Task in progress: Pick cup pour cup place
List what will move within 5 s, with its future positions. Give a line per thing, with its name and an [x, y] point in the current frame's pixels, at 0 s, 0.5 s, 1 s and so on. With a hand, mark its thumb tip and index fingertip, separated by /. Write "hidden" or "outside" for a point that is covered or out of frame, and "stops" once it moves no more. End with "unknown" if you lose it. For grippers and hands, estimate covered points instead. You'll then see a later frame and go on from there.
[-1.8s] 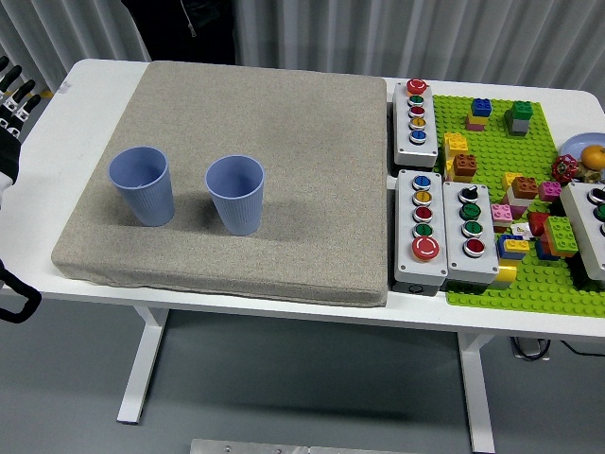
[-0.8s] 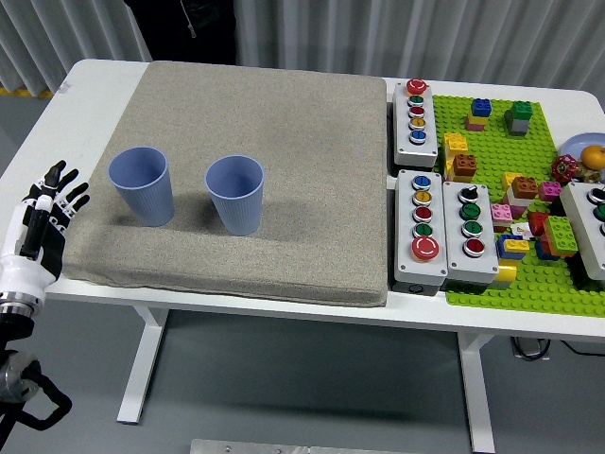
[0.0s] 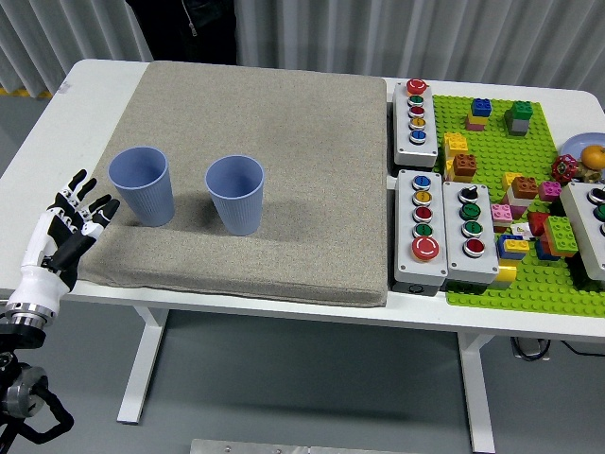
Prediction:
left robot hand: [117, 201]/[84, 172] [136, 214]/[96, 171] [132, 207]/[91, 170] [142, 207]/[102, 170] [149, 206]/[110, 171] [152, 207]/[112, 172] [155, 204]/[115, 173] [158, 202]/[117, 173] [159, 200]/[119, 173] [160, 198]/[120, 172] [164, 197]/[124, 171]

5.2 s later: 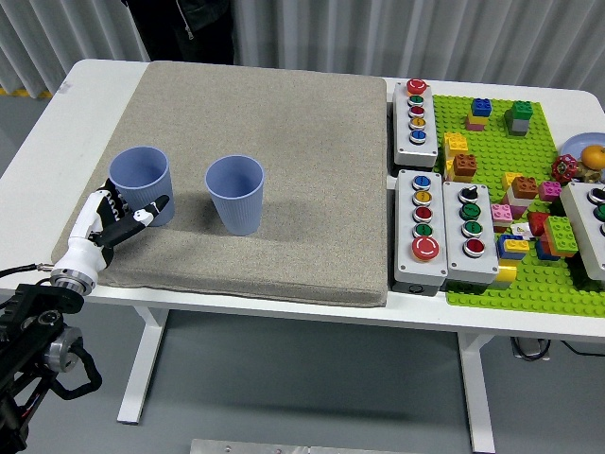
blue plastic cup: [144, 184] [144, 184] [146, 185] [150, 186] [148, 182] [160, 147] [174, 127] [187, 135] [191, 143] stops
left robot hand: [167, 197]/[127, 171] [168, 192]/[129, 169] [173, 190]/[133, 169] [178, 190]/[140, 169] [177, 183]/[137, 158] [193, 161]/[146, 116] [207, 152]/[164, 91] [215, 165]/[194, 97] [215, 174]/[208, 106] [212, 175]/[209, 110] [208, 175]/[209, 111]

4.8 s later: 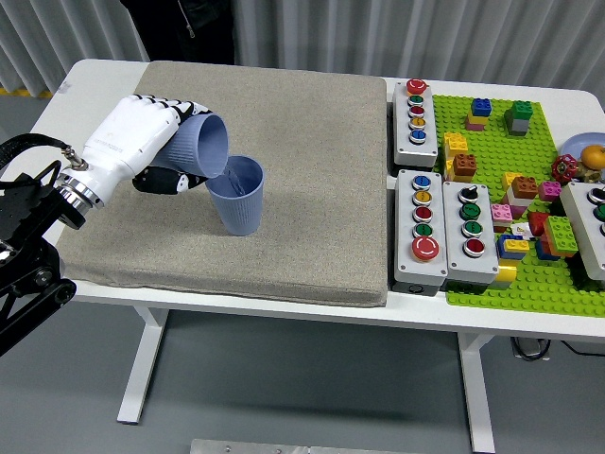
blue plastic cup: [189, 146] [186, 144] [185, 147] [186, 147] [186, 140] [169, 112] [117, 112] [124, 149] [133, 166] [138, 176] [143, 184]
left robot hand: [210, 176]/[210, 112] [205, 173]/[207, 111] [202, 175]/[207, 115] [202, 175]/[209, 117] [207, 170]/[206, 106] [200, 137]/[160, 73] [153, 108]/[102, 88] [154, 135]/[107, 130] [164, 153]/[119, 145] [169, 164]/[125, 153] [174, 174]/[130, 161]

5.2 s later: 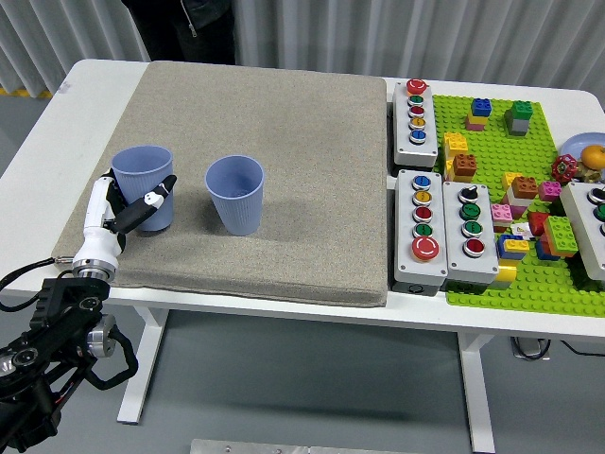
blue plastic cup: [145, 186] [144, 189] [147, 192] [153, 189] [153, 196] stops
left robot hand: [175, 177]/[132, 163] [174, 181]/[131, 166] [178, 183]/[135, 167] [178, 184]/[128, 161] [181, 191]/[135, 165] [185, 196]/[142, 168] [184, 196]/[148, 159] [184, 195]/[139, 151] [158, 169]/[114, 128] outside outside

